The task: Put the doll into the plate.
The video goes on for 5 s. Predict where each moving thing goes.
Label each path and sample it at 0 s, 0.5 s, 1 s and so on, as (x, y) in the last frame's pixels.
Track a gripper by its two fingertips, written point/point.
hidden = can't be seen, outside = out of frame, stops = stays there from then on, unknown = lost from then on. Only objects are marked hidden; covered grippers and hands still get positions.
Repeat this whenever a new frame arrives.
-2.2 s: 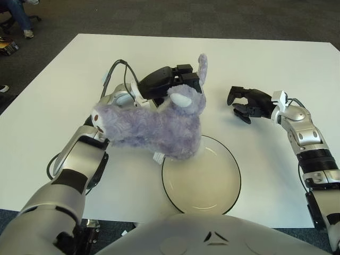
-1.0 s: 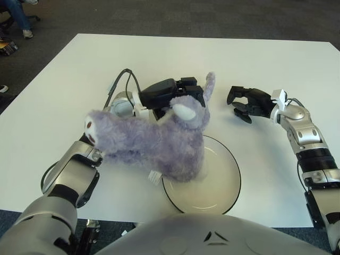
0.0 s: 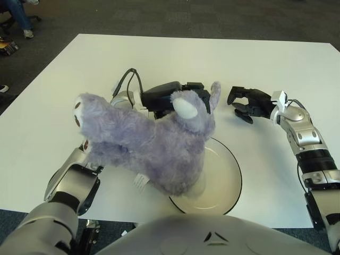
purple plush bunny doll: (160, 143) (164, 143) (171, 148) (178, 147) (178, 157) (199, 167) stops
left gripper: (173, 127)/(207, 116) (177, 129)/(207, 120) (180, 130)/(209, 122) (185, 131)/(212, 124) (183, 137)/(217, 124) (177, 150)/(231, 125) (176, 148)/(233, 122) (175, 147)/(234, 118) (173, 128)/(221, 88) (169, 87)/(186, 49) (164, 70)/(173, 48)
right gripper: (233, 104)/(228, 105) (232, 104)/(228, 105) (232, 104)/(228, 105) (232, 104)/(228, 105) (232, 104)/(228, 104) (231, 107)/(224, 100) (229, 109)/(223, 99) (229, 109)/(222, 99) (232, 109)/(222, 100) (238, 104)/(228, 96) (247, 100)/(238, 91)

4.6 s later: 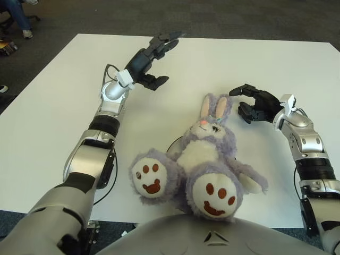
left gripper: (168, 78)/(178, 41) (163, 69)/(172, 50) (154, 64)/(158, 48) (148, 66)/(154, 59) (149, 70)/(155, 67) (150, 76)/(156, 74) (150, 78)/(155, 74) (151, 81)/(155, 76) (152, 85)/(156, 79) (153, 87)/(156, 80) (152, 88)/(156, 80)
right gripper: (240, 103)/(229, 95) (249, 99)/(240, 91) (254, 98)/(251, 89) (255, 98)/(259, 89) (257, 97)/(262, 88) (258, 96)/(265, 89) (256, 97)/(263, 91) stops

